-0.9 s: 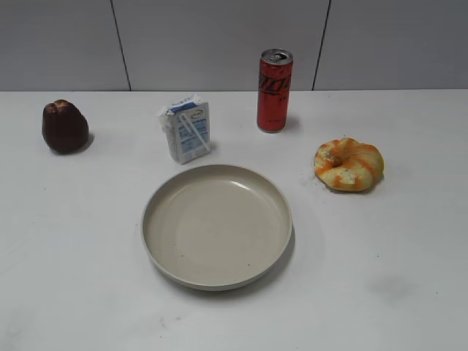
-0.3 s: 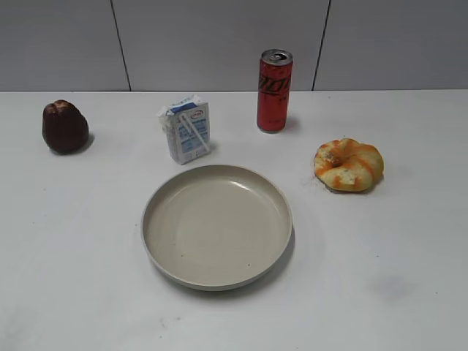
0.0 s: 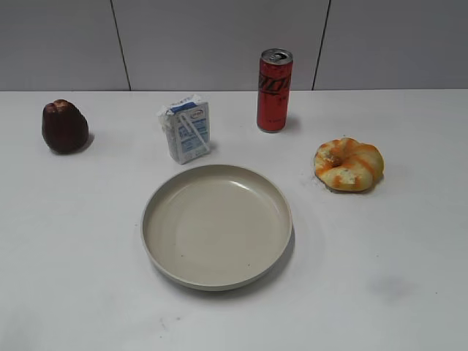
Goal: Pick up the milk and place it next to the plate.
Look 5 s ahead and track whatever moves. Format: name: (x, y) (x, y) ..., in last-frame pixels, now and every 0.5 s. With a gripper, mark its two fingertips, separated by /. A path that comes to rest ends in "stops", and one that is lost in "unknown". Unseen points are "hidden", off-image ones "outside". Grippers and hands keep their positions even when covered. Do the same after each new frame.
white and blue milk carton: (186, 129) (186, 129) (186, 129) (186, 129) (186, 129) (156, 83) (108, 51) (65, 136) (86, 208) (97, 215) (97, 215)
robot's left gripper: outside outside (99, 30)/(130, 44) (172, 81)/(192, 97) (176, 109)/(193, 126) (184, 114)/(193, 122) outside (45, 133)/(67, 134) (76, 202)/(96, 203) (66, 190)/(115, 191) outside

